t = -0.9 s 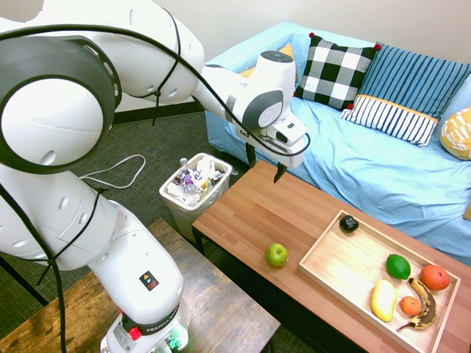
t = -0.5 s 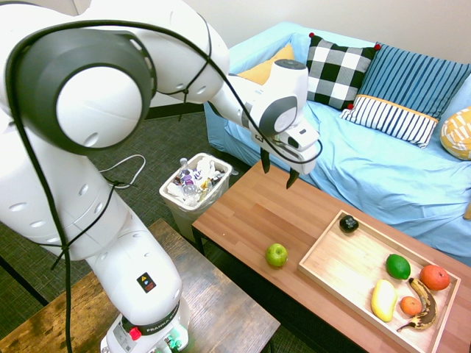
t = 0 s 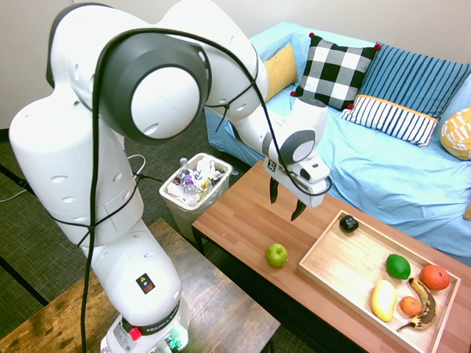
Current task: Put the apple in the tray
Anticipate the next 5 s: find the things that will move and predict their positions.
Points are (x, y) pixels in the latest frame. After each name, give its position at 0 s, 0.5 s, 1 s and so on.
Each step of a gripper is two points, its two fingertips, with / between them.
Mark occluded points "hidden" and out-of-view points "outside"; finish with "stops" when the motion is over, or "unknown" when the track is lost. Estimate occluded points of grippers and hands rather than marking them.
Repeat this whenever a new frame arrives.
green apple: (276, 255) (276, 255) (276, 255) (276, 255) (278, 251) (288, 237) (320, 229) (347, 244) (351, 253) (352, 258) (351, 259)
gripper: (293, 219)/(276, 203) (289, 244)/(273, 228) (288, 257)/(272, 240) (287, 261)/(272, 245) (284, 262)/(270, 245) (293, 244)/(281, 231) (327, 233)/(313, 219) (356, 253)/(343, 237) (359, 265)/(347, 248) (357, 267)/(346, 250) (356, 267)/(345, 250)

